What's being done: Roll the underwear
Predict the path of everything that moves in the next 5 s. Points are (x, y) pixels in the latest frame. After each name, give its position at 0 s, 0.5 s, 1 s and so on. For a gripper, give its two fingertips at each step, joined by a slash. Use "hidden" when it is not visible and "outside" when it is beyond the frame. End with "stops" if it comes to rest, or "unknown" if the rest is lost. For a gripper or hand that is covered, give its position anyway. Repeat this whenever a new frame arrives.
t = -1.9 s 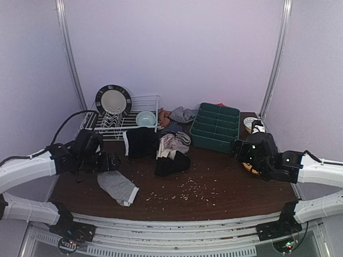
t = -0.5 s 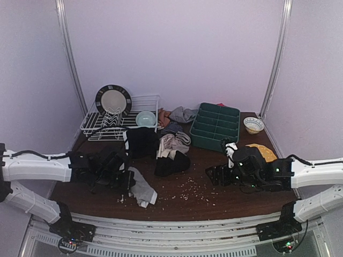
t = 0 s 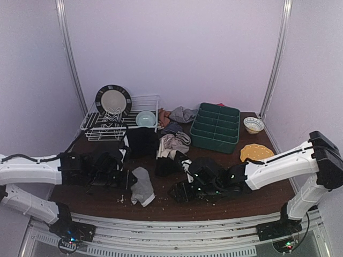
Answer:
gray underwear with white trim: (141, 186) (130, 191) (127, 189) (128, 187) (184, 162) (175, 186) (164, 196) (159, 198) (159, 198) (155, 171) (163, 187)
left gripper: (136, 182)/(135, 178) (134, 193)/(135, 188) (119, 187)/(118, 184) (114, 189)/(113, 186) (108, 176)/(108, 174) (114, 179)/(113, 177) (125, 190)/(125, 185) (137, 201)/(139, 193) (135, 199)/(139, 192) (127, 164)/(127, 161) (124, 188)/(125, 183)
right gripper: (173, 198)/(168, 193) (164, 198)/(161, 193) (140, 207)/(141, 200) (140, 204)/(142, 201) (169, 141)/(169, 138) (155, 167)/(154, 164) (159, 194)/(158, 190) (174, 212)/(172, 207) (180, 214)/(179, 209) (196, 172)/(196, 169) (201, 200)/(201, 198)

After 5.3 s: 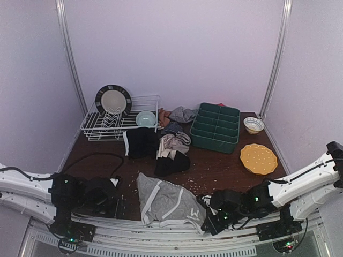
gray underwear with white trim: (170, 204) (169, 206) (168, 200) (163, 198) (156, 208) (156, 208) (156, 206) (156, 203) (145, 203) (148, 206) (150, 209)
left gripper: (123, 214)/(124, 206) (144, 200)/(145, 192) (154, 189)/(156, 180) (134, 180)/(134, 175) (119, 194)/(119, 190) (132, 184)/(137, 179) (133, 177)/(136, 173) (132, 170)/(133, 168) (130, 172)/(130, 170) (126, 177)/(126, 174) (122, 180)/(122, 178)
right gripper: (203, 230)/(202, 227) (200, 235)/(198, 233) (202, 228)/(200, 225) (198, 227)/(197, 224) (191, 235)/(188, 230) (191, 207)/(189, 200) (185, 204)/(183, 198) (178, 204)/(176, 199) (165, 232)/(162, 229) (167, 224)/(164, 220) (169, 217)/(167, 213)

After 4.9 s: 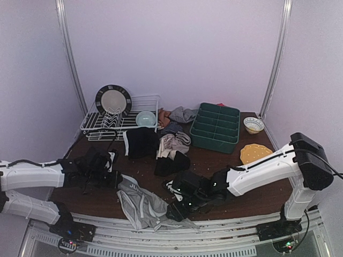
gray underwear with white trim: (150, 209) (150, 209) (166, 207) (166, 208) (165, 208) (165, 208) (164, 208) (167, 207) (179, 203) (182, 197) (180, 193)
left gripper: (122, 180)/(122, 178) (122, 180)/(122, 178) (136, 181)/(136, 179) (138, 183)/(138, 181) (139, 185)/(139, 183) (138, 185)/(139, 183) (135, 184)/(135, 182) (137, 181)/(137, 178) (150, 177)/(151, 175) (156, 174)/(158, 170) (144, 183)/(146, 177)
right gripper: (168, 217)/(167, 213) (173, 215)/(170, 210) (195, 203)/(194, 201) (197, 207)/(195, 205) (197, 211)/(195, 208) (194, 210)/(192, 208) (197, 207)/(196, 204) (205, 197)/(204, 195) (215, 187)/(214, 183) (216, 182)/(216, 177) (205, 180)/(203, 174)

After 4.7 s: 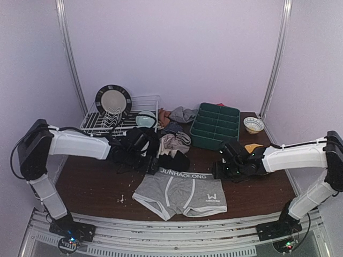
gray underwear with white trim: (181, 194) (180, 193) (180, 193) (177, 194) (173, 195) (170, 196) (169, 196) (168, 196) (173, 195) (185, 197) (185, 198)
left gripper: (156, 173)/(159, 168) (133, 191)/(134, 185) (139, 195)/(141, 191) (133, 195)/(135, 192) (126, 196)/(127, 193) (125, 201)/(126, 199) (122, 201)/(123, 199) (123, 200)/(123, 198) (138, 199)/(139, 197) (174, 202)/(176, 200) (170, 208)/(173, 206)
right gripper: (214, 177)/(213, 172) (196, 183)/(193, 176) (177, 180)/(174, 175) (158, 177)/(155, 172) (137, 177)/(134, 173) (129, 177)/(127, 174) (129, 180)/(126, 177) (134, 179)/(132, 176) (158, 170)/(156, 166) (200, 166)/(198, 161) (193, 178)/(191, 172)

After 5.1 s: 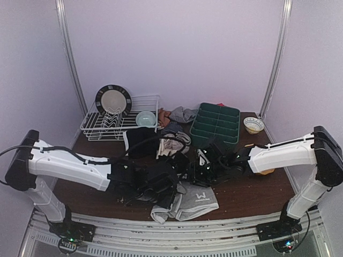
left gripper: (167, 209)/(169, 207) (160, 211)/(163, 209) (159, 212)/(161, 210) (158, 213)/(160, 211) (156, 214)/(159, 212) (155, 214)/(158, 213) (152, 214)/(155, 213) (148, 215)/(150, 213) (143, 215)/(146, 214) stops
right gripper: (189, 182)/(186, 176) (183, 189)/(177, 182) (181, 193)/(175, 187) (184, 188)/(178, 183) (186, 190)/(181, 187) (186, 190)/(182, 188) (184, 190)/(180, 187) (180, 191)/(176, 188) (177, 193)/(172, 189) (177, 195)/(173, 192) (179, 190)/(175, 188)

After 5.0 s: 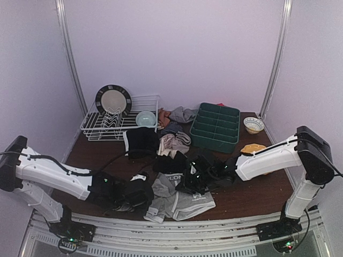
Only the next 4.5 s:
gray underwear with white trim: (180, 198) (180, 196) (186, 196) (189, 196) stops
left gripper: (143, 216)/(145, 214) (151, 211)/(154, 209) (174, 208)/(176, 206) (198, 208)/(200, 206) (207, 205)/(211, 203) (207, 207)/(215, 198) (173, 198)/(180, 191) (171, 202)/(177, 195) (170, 204)/(174, 199) (172, 205)/(177, 200)
right gripper: (178, 191)/(175, 188) (182, 172)/(180, 169) (192, 161)/(190, 158) (198, 158)/(196, 155) (204, 158)/(202, 154) (211, 159)/(209, 154) (200, 178)/(196, 174) (198, 179)/(195, 176) (198, 174)/(195, 171) (199, 171)/(195, 167)

